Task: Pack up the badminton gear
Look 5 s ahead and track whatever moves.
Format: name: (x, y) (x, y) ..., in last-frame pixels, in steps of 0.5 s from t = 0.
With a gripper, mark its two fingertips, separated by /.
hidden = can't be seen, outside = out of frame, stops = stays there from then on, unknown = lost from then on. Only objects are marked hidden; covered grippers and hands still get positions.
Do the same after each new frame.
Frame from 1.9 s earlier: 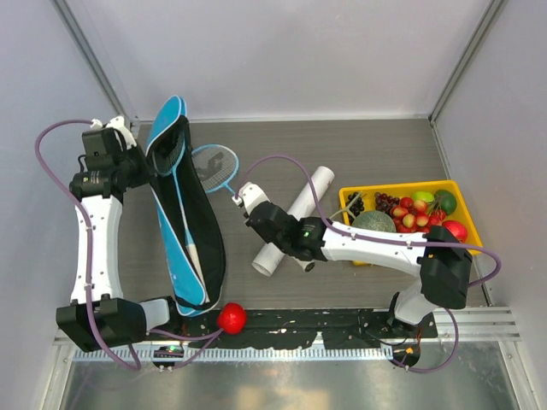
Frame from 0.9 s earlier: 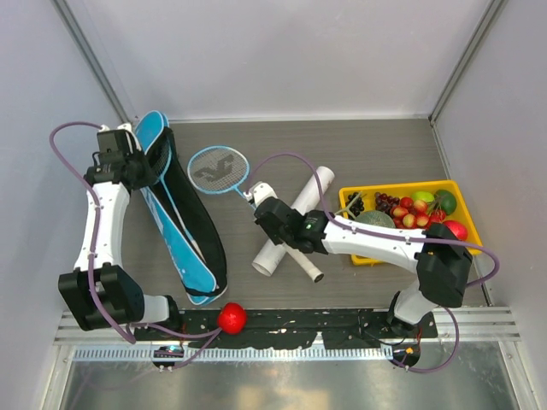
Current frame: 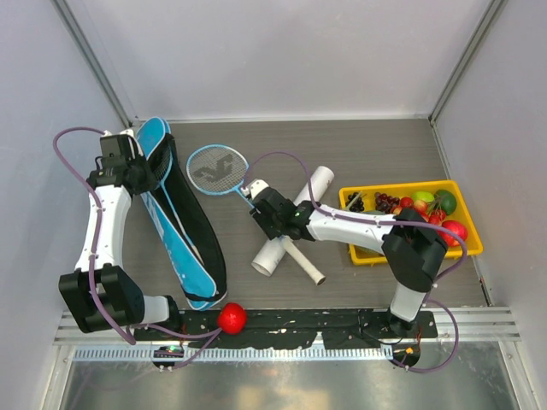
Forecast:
blue racket bag: (181, 215) (179, 209) (177, 203) (184, 198) (190, 197) (200, 199) (202, 198) (204, 199) (205, 197) (199, 194) (200, 189)
blue badminton racket: (254, 213) (258, 205) (263, 197) (263, 189) (249, 204) (233, 208) (224, 198) (217, 194) (210, 200) (203, 195) (203, 192)
blue badminton racket: (174, 210) (173, 205) (172, 199) (178, 196) (185, 195) hidden hidden hidden (203, 198) (198, 194) (201, 190)
robot's left gripper: (153, 184)/(153, 184) (153, 184)/(153, 184) (151, 173)/(151, 173) (159, 167)/(159, 167) (166, 165)/(166, 165) (185, 165)/(185, 165) (193, 167)/(194, 167) (196, 169)/(196, 169) (193, 169)/(193, 169) (183, 164)/(183, 164) (184, 165)/(184, 165)
robot's right gripper: (269, 228)/(276, 222) (267, 222)/(268, 221) (275, 211)/(277, 210) (280, 211)/(281, 210) (268, 224)/(269, 223) (234, 214)/(235, 213) (225, 205)/(226, 204) (215, 201)/(216, 199) (201, 202)/(208, 197) (217, 201)/(238, 189) (221, 220)/(239, 211)

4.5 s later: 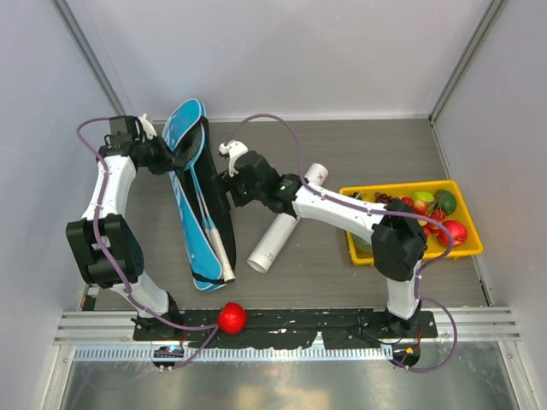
blue racket bag: (199, 194) (200, 189) (201, 185) (203, 181) (220, 185) (220, 185) (220, 185) (220, 185) (217, 183) (224, 179) (229, 174)
blue badminton racket: (203, 196) (203, 192) (204, 189) (204, 186) (214, 195) (213, 195) (213, 195) (213, 195) (212, 188) (222, 186) (224, 182)
blue badminton racket: (197, 194) (201, 190) (204, 187) (209, 184) hidden hidden hidden hidden hidden hidden hidden
robot's left gripper: (183, 165)/(183, 165) (184, 165)/(184, 165) (183, 165)/(183, 165) (180, 166)/(183, 163) (190, 202)/(199, 196) (194, 223)/(202, 217) (200, 230)/(204, 227) (201, 227)/(201, 227) (195, 210)/(195, 210) (207, 208)/(207, 208) (214, 201)/(214, 201)
robot's right gripper: (216, 203)/(236, 191) (221, 218)/(239, 209) (223, 220)/(225, 219) (216, 191)/(216, 191) (219, 196)/(219, 196) (216, 194)/(217, 194) (216, 196)/(217, 196) (216, 196)/(216, 195) (217, 196)/(217, 196) (223, 200)/(224, 200) (223, 197)/(223, 197)

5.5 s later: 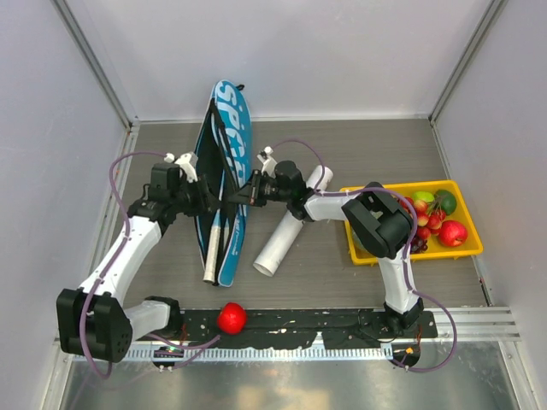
blue badminton racket: (222, 184) (225, 184) (227, 184) (226, 181) (225, 182) (224, 183) (227, 183) (229, 182) (227, 181) (232, 178) (234, 178)
blue badminton racket: (228, 184) (231, 182) (232, 182) (231, 179) (230, 181) (230, 181) (231, 181) (234, 180) (236, 179) stops
robot's left gripper: (212, 206)/(222, 204) (189, 209)/(207, 205) (203, 226)/(210, 224) (207, 218)/(207, 218) (211, 219)/(211, 219) (212, 219)/(212, 219) (215, 218)/(215, 218) (216, 218)/(216, 218) (215, 218)/(215, 218) (207, 217)/(207, 217) (212, 216)/(212, 216)
robot's right gripper: (231, 199)/(231, 199) (239, 202)/(240, 203) (241, 203)/(241, 203) (240, 196)/(241, 197) (238, 200)/(249, 202) (231, 202)/(243, 200) (220, 226)/(233, 223) (222, 231)/(231, 229) (219, 225)/(227, 224) (224, 222)/(231, 221) (223, 220)/(230, 219)

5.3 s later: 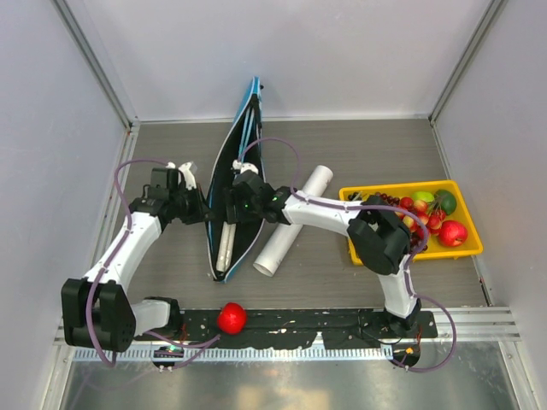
robot's left gripper: (215, 216)/(215, 216) (216, 215)/(216, 215) (217, 215)/(217, 215) (218, 215)/(218, 215) (220, 214)/(221, 214) (232, 214)/(241, 213) (231, 218)/(240, 215) (227, 217)/(236, 215) (226, 216)/(233, 213) (227, 219)/(234, 216) (215, 207)/(224, 203)
robot's right gripper: (227, 218)/(244, 214) (233, 186)/(259, 182) (256, 176)/(280, 175) (259, 187)/(277, 187) (258, 182)/(259, 182) (254, 179)/(256, 180) (254, 189)/(266, 196) (252, 185)/(264, 194) (260, 187)/(279, 195) (257, 186)/(271, 192) (258, 184)/(259, 184)

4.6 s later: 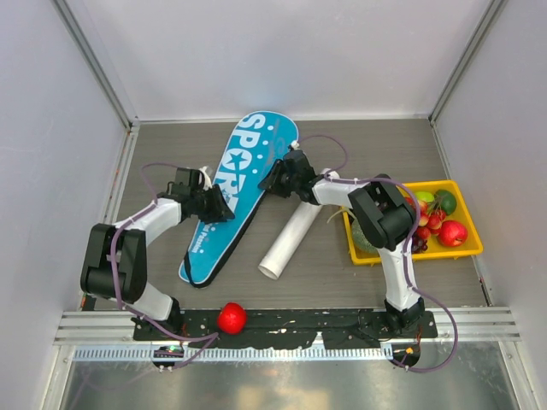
blue racket bag: (239, 190) (237, 187) (241, 163) (247, 116) (215, 107) (195, 133) (194, 127) (224, 180) (231, 199) stops
white shuttlecock tube: (299, 224) (291, 219) (288, 218) (295, 221) (313, 229) (324, 233) (322, 233) (316, 231) (315, 231) (317, 231) (320, 233)
robot's left gripper: (227, 219)/(233, 216) (204, 194)/(215, 190) (162, 176)/(177, 169) (146, 179)/(165, 164) (135, 179)/(150, 159) (117, 167)/(131, 145) (103, 162)/(116, 136) (129, 203)/(138, 176) (149, 235)/(154, 206) (161, 252)/(164, 227) (164, 235)/(164, 234)
robot's right gripper: (259, 187)/(266, 190) (256, 180)/(256, 180) (239, 139)/(239, 139) (239, 120)/(239, 120) (239, 122)/(240, 121) (227, 135)/(227, 134) (226, 118)/(226, 117) (239, 189)/(239, 188) (243, 203)/(243, 202) (242, 201)/(241, 201) (241, 211)/(239, 200)

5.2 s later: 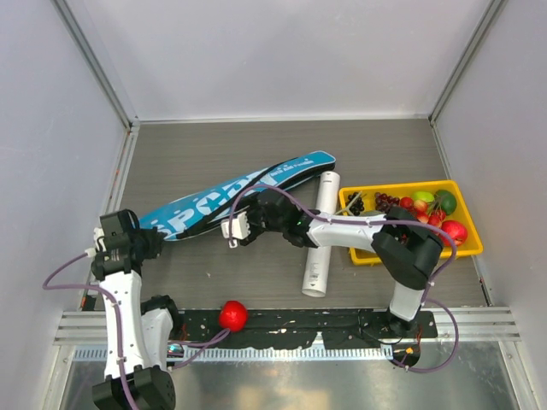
blue racket bag: (230, 200) (229, 200) (229, 201) (229, 201) (228, 199) (225, 200) (223, 196) (224, 186) (226, 183) (228, 185) (231, 190)
robot's left gripper: (164, 236)/(164, 236) (162, 235)/(162, 235) (163, 237)/(163, 237) (164, 237)/(164, 237) (165, 239)/(165, 239) (162, 239)/(162, 239) (161, 232)/(161, 232) (162, 212)/(162, 212) (164, 202)/(164, 202) (167, 210)/(167, 210) (170, 219)/(170, 219)
robot's right gripper: (241, 222)/(237, 201) (234, 208)/(233, 186) (241, 211)/(240, 193) (226, 195)/(227, 185) (217, 182)/(218, 182) (221, 186)/(221, 186) (225, 201)/(225, 201) (219, 171)/(220, 171) (220, 161)/(220, 160) (213, 162)/(214, 161) (212, 195)/(223, 185)

